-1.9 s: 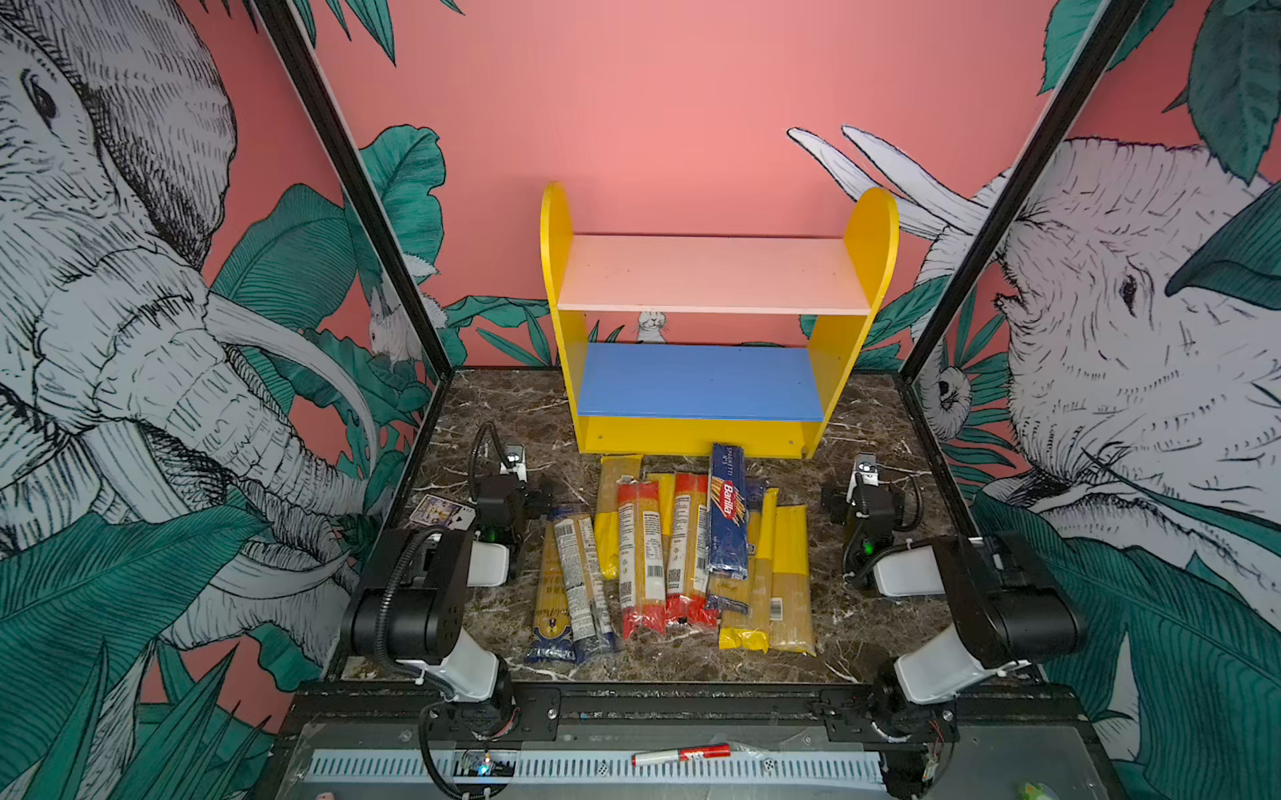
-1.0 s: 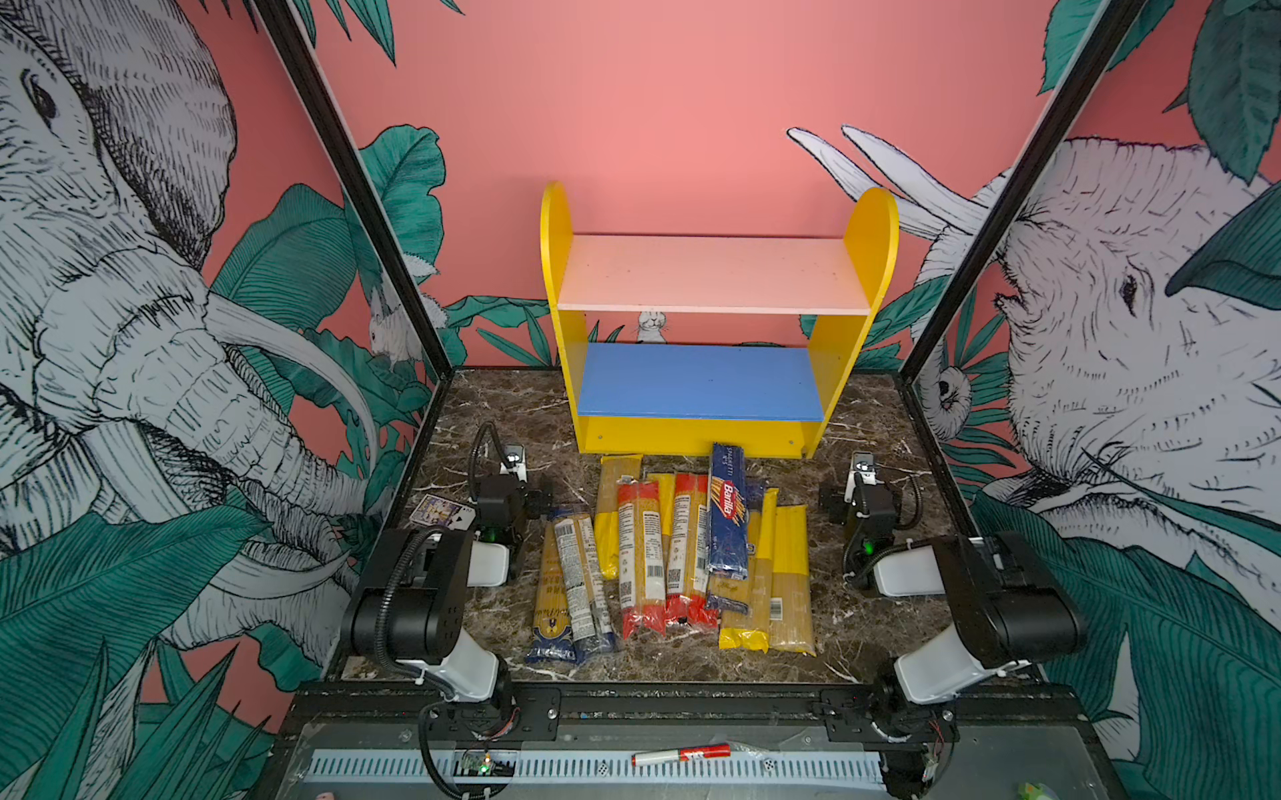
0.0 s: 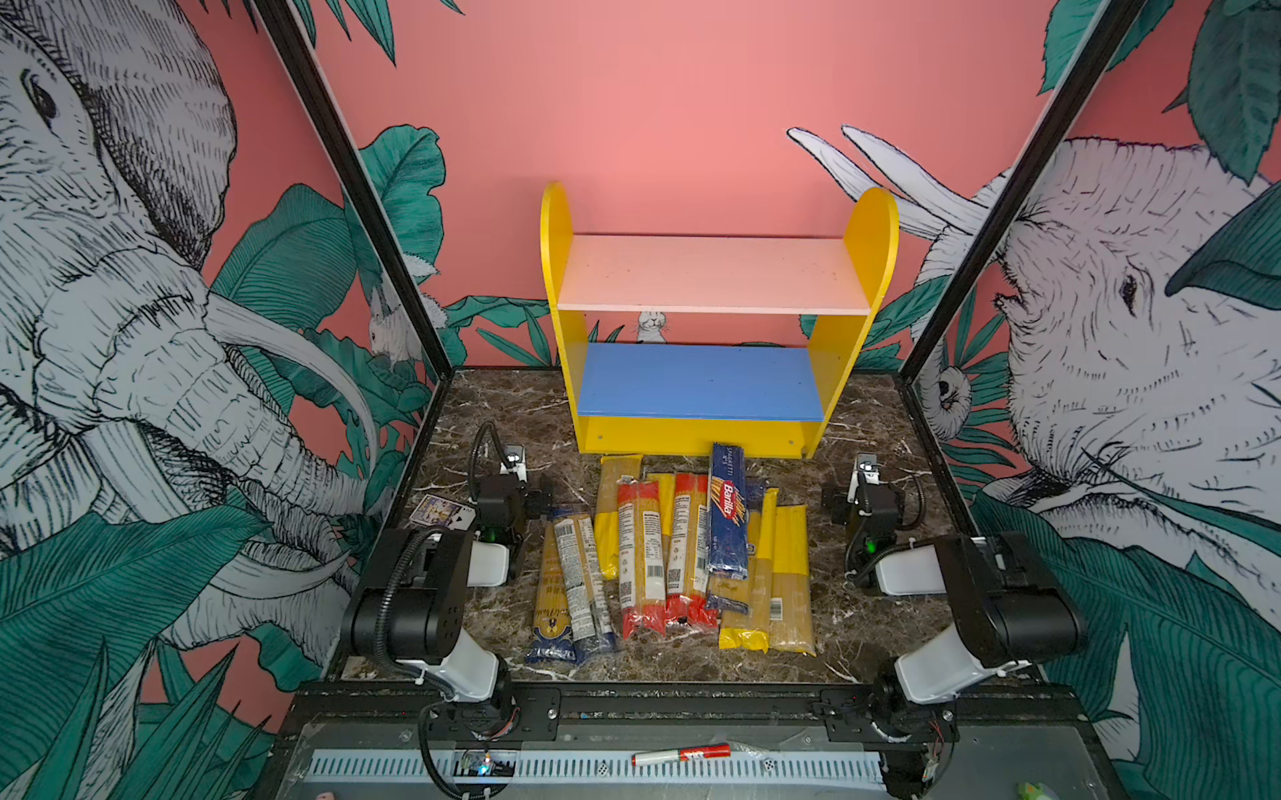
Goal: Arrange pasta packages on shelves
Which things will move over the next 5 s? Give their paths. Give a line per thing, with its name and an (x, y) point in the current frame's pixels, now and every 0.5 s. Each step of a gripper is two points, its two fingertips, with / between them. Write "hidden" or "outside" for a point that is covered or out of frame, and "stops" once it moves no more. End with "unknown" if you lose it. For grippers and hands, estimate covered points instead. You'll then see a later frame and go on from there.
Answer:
robot's left gripper: (494, 475)/(542, 477) (494, 474)/(541, 476) (515, 450)/(562, 458) (561, 461)/(612, 476) (580, 490)/(631, 511) (568, 495)/(622, 514) (566, 502)/(619, 521) (562, 502)/(616, 520) (563, 500)/(617, 519) (564, 501)/(617, 519) (560, 487)/(615, 505)
robot's right gripper: (834, 480)/(886, 484) (851, 446)/(906, 458) (843, 475)/(900, 484) (784, 501)/(837, 502) (732, 535)/(783, 531) (704, 535)/(746, 531) (709, 536)/(735, 536) (717, 540)/(737, 539) (724, 542)/(741, 540) (708, 539)/(723, 539) (709, 533)/(722, 536)

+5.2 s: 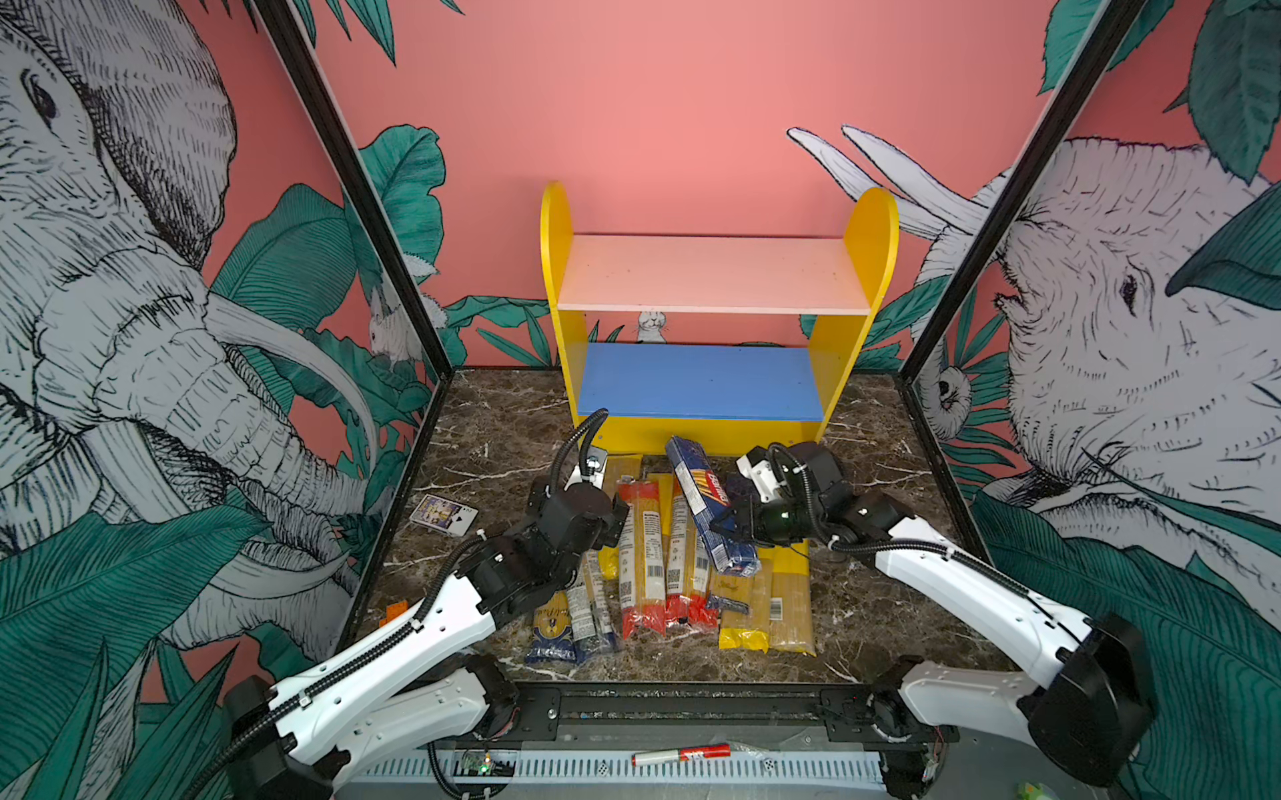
blue Barilla pasta box: (713, 508) (713, 462) (724, 402) (753, 320) (790, 268) (812, 252) (832, 250) (826, 269) stops
robot's left gripper: (559, 477)/(615, 496) (533, 467)/(593, 484) (528, 465)/(588, 482) (538, 461)/(597, 479) (553, 461)/(609, 482) (558, 460)/(613, 481) (567, 459)/(620, 482) (562, 455)/(617, 478) (547, 457)/(606, 476) (547, 472)/(606, 489) (544, 492)/(602, 506)
robot's right gripper: (711, 525)/(722, 528) (715, 484)/(723, 488) (729, 441)/(734, 445) (755, 359)/(764, 362) (781, 283)/(797, 283) (804, 288)/(821, 286) (815, 263)/(861, 261) (812, 257)/(863, 258) (839, 299)/(895, 301) (803, 425)/(850, 419) (769, 530)/(813, 525)

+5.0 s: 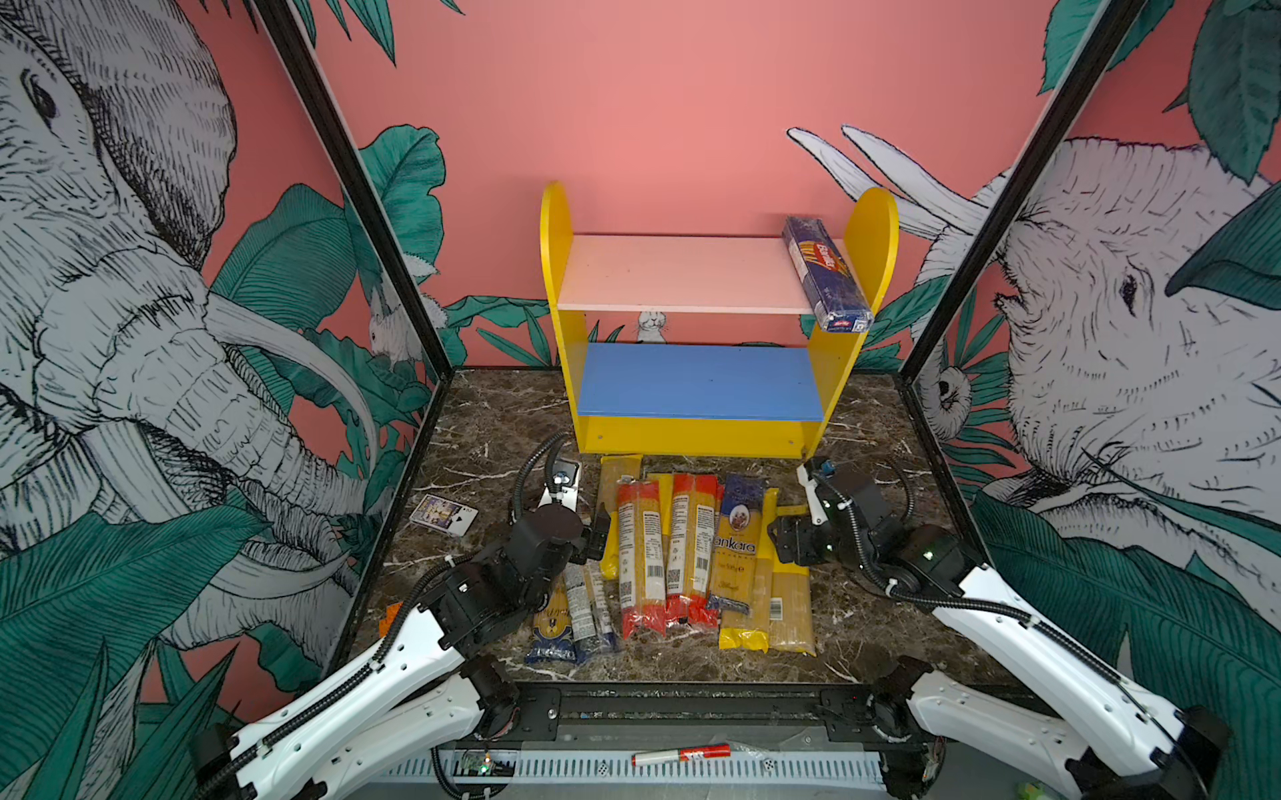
blue and gold spaghetti bag: (735, 544) (735, 544) (735, 544) (737, 544) (742, 544) (748, 539) (747, 532) (745, 525) (743, 519) (743, 475) (734, 361)
robot's left gripper: (544, 492)/(602, 506) (591, 519)/(640, 540) (627, 523)/(667, 559) (625, 524)/(665, 562) (624, 522)/(664, 559) (624, 522)/(664, 560) (624, 523)/(664, 560) (621, 519)/(663, 556) (624, 513)/(666, 549) (619, 499)/(664, 536) (622, 492)/(667, 529)
robot's right gripper: (769, 530)/(813, 525) (734, 563)/(777, 559) (717, 571)/(765, 567) (704, 572)/(749, 567) (726, 575)/(771, 569) (742, 576)/(774, 571) (752, 573)/(777, 569) (757, 574)/(771, 572) (739, 559)/(752, 557) (737, 520)/(749, 517) (736, 427)/(750, 421)

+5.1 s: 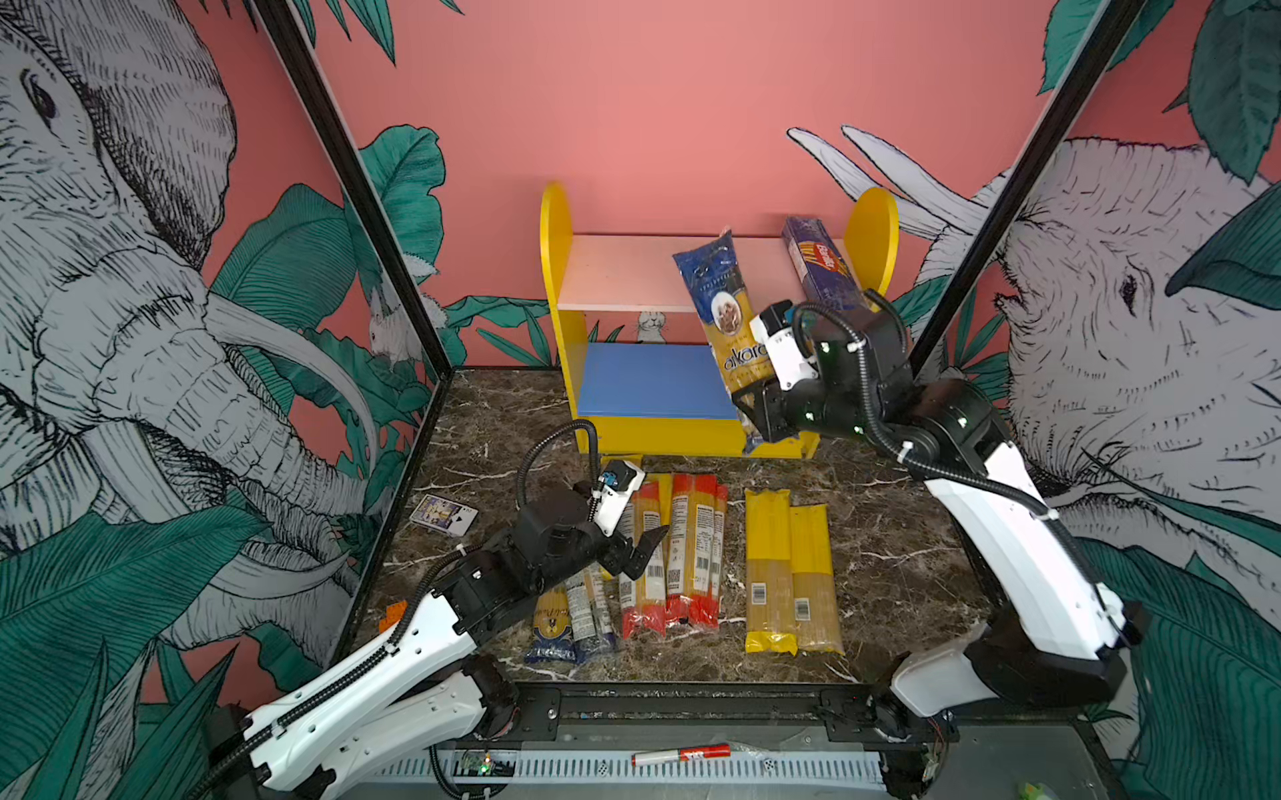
blue and gold spaghetti bag: (733, 338) (755, 248) (763, 260) (769, 274) stops
robot's left gripper: (622, 491)/(667, 528) (607, 488)/(654, 526) (589, 494)/(639, 529) (596, 496)/(644, 530) (599, 495)/(648, 528) (578, 506)/(631, 524) (573, 565)/(624, 573) (606, 581)/(656, 594) (619, 578)/(668, 590) (624, 580)/(659, 585) (616, 577)/(636, 581)
robot's right gripper: (736, 394)/(751, 388) (744, 302)/(759, 300) (749, 292)/(765, 289) (746, 268)/(795, 263) (744, 279)/(801, 272) (734, 312)/(794, 298) (726, 438)/(784, 413) (743, 507)/(798, 487) (754, 515)/(809, 497) (760, 513)/(816, 494) (749, 507)/(804, 486)

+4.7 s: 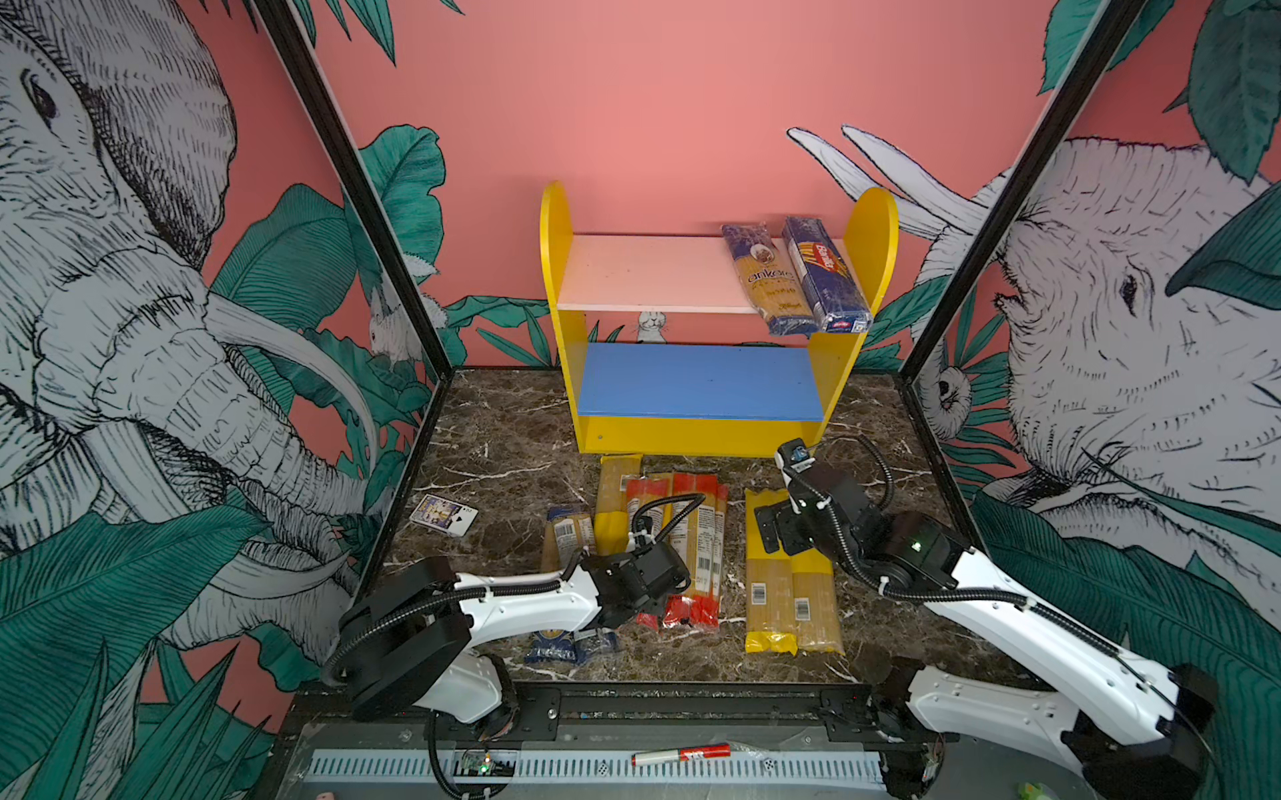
red spaghetti bag: (650, 554) (622, 560) (620, 561) (617, 560) (621, 527) (629, 459) (657, 344) (658, 231) (615, 204) (600, 221) (599, 244)
robot's left gripper: (630, 578)/(652, 581) (607, 579)/(627, 583) (608, 582)/(625, 587) (602, 587)/(617, 593) (617, 560)/(631, 567) (603, 503)/(620, 511) (620, 394)/(637, 404) (629, 280)/(646, 288) (582, 252)/(599, 257) stops
robot's right gripper: (757, 511)/(813, 491) (746, 505)/(801, 484) (745, 506)/(799, 485) (740, 505)/(794, 483) (741, 506)/(794, 485) (748, 502)/(803, 482) (752, 484)/(808, 464) (749, 465)/(806, 445) (753, 446)/(811, 430) (746, 433)/(804, 419) (749, 429)/(807, 416)

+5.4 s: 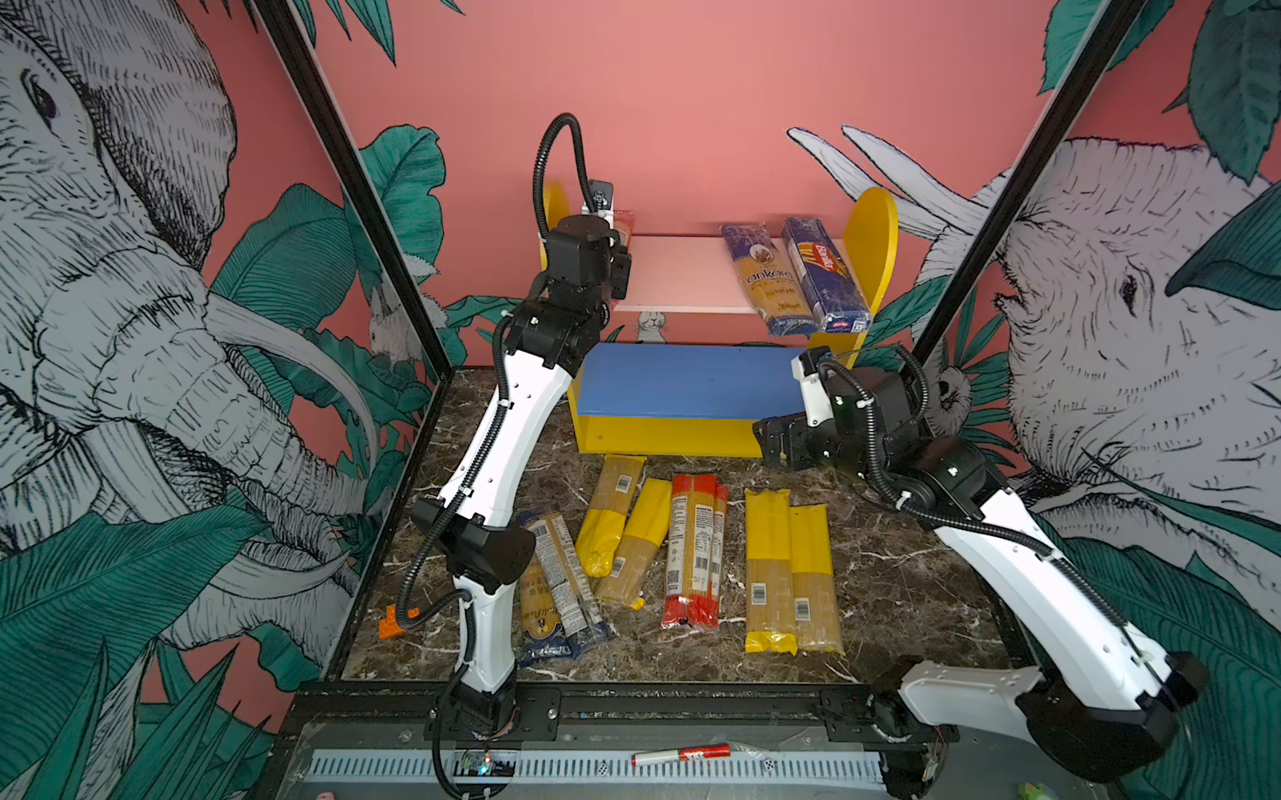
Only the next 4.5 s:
robot's left gripper: (580, 239)/(609, 244) (577, 254)/(610, 259) (528, 308)/(581, 310) (538, 420)/(586, 421) (554, 485)/(599, 486) (585, 523)/(629, 528) (635, 557)/(679, 569) (668, 564)/(713, 577) (670, 571)/(715, 583) (694, 567)/(705, 570)
robot's right gripper: (755, 427)/(814, 414) (758, 427)/(816, 414) (756, 443)/(813, 432) (754, 491)/(808, 482) (732, 536)/(781, 529) (732, 533)/(782, 525) (763, 538)/(816, 533) (780, 540)/(835, 537) stops

